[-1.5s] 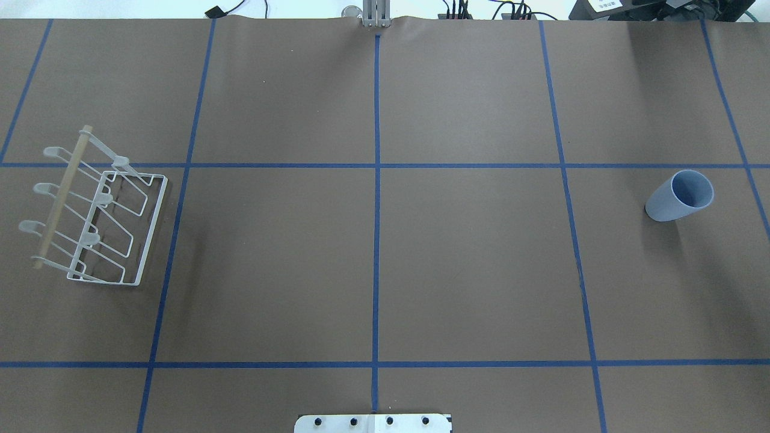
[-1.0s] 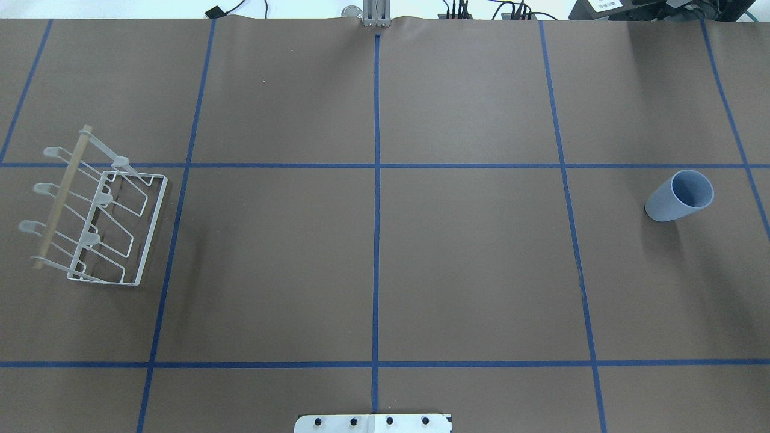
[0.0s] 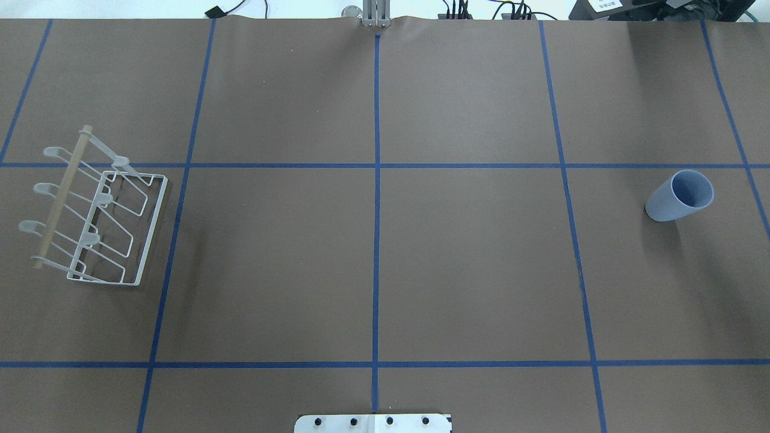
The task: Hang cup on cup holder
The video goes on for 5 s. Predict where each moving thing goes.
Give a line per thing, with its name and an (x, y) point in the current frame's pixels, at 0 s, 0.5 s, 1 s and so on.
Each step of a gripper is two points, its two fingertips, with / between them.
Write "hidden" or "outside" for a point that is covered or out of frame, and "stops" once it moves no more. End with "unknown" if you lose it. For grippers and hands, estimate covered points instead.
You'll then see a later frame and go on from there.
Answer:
light blue cup: (679, 196) (679, 196) (679, 196) (679, 196) (679, 196) (678, 196) (677, 194) (676, 189) (674, 193) (669, 189) (659, 179)
robot's right gripper: outside (768, 159)/outside (760, 162)/outside (750, 166)/outside (732, 175)/(769, 157) (701, 172)/(740, 159) (673, 178)/(710, 167) (671, 182)/(705, 172) (673, 184)/(700, 176) (683, 181)/(686, 180) (685, 174)/(687, 174)

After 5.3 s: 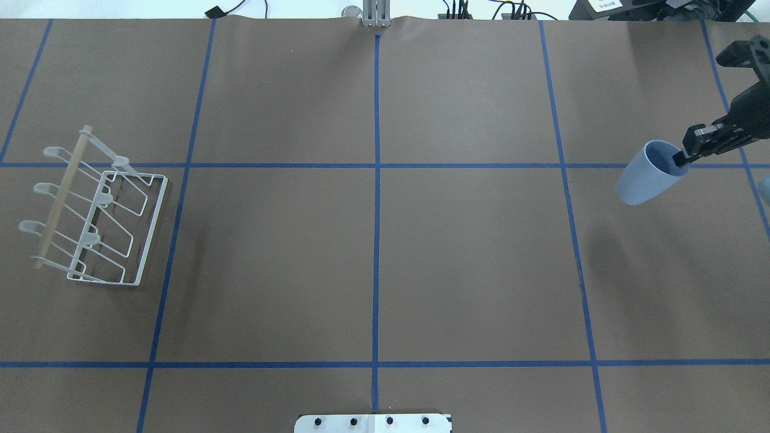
light blue cup: (652, 172) (607, 152) (566, 147) (549, 148) (532, 148) (516, 149) (445, 133) (371, 117) (371, 109) (373, 103) (374, 103)
robot's left gripper: outside outside (28, 100)/(73, 97) (90, 96)/(133, 87) (130, 99)/(173, 86) (152, 101)/(195, 86) (188, 106)/(231, 88) (234, 107)/(270, 75) (273, 106)/(284, 48) (308, 125)/(305, 59) (326, 129)/(318, 60)
robot's right gripper: (670, 167)/(672, 167) (630, 147)/(632, 148) (593, 144)/(595, 145) (584, 162)/(585, 162) (580, 177)/(581, 177) (549, 150)/(551, 152) (468, 130)/(469, 132) (407, 136)/(408, 138) stops

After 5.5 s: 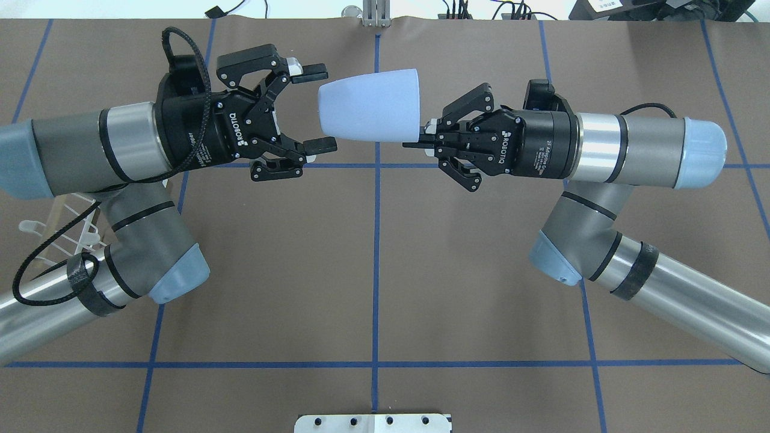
light blue cup: (371, 107) (366, 113) (364, 114) (366, 114) (359, 102) (284, 82) (197, 64) (113, 54) (79, 90) (75, 127) (96, 141)
robot's left gripper: (333, 139)/(325, 72) (341, 147)/(334, 82) (349, 144)/(343, 89) (347, 144)/(342, 94) (334, 125)/(329, 76) (262, 100)/(266, 67) (152, 58)/(170, 39) (65, 50)/(93, 46) (23, 72)/(62, 76) (32, 118)/(74, 125) (50, 127)/(92, 134)
robot's right gripper: (403, 134)/(403, 138) (399, 141)/(399, 144) (398, 141)/(398, 144) (408, 112)/(406, 143) (479, 79)/(468, 140) (545, 99)/(539, 135) (596, 108)/(607, 120) (653, 108)/(678, 104) (698, 100)/(730, 94) (723, 104)/(759, 93) (732, 103)/(768, 90)

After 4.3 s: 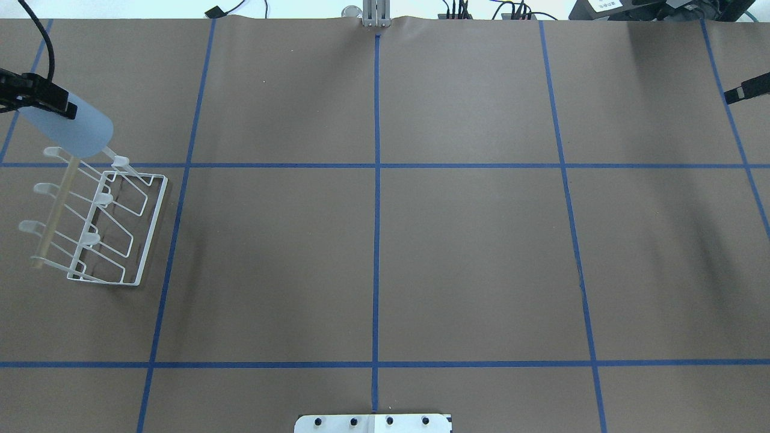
light blue cup: (69, 123) (89, 137) (107, 150) (118, 158) (123, 160) (131, 168) (140, 177) stops
robot's left gripper: (19, 105)/(62, 111) (47, 127)/(88, 134) (63, 134)/(103, 142) (79, 143)/(118, 152) (85, 147)/(122, 157) (76, 140)/(125, 154) outside/(41, 132) outside outside outside outside
robot's right gripper: (717, 103)/(751, 94) (731, 103)/(767, 90) (733, 103)/(769, 90) (732, 104)/(768, 91) (732, 105)/(769, 92) (734, 104)/outside (756, 97)/outside outside outside (764, 140)/outside (739, 136)/outside

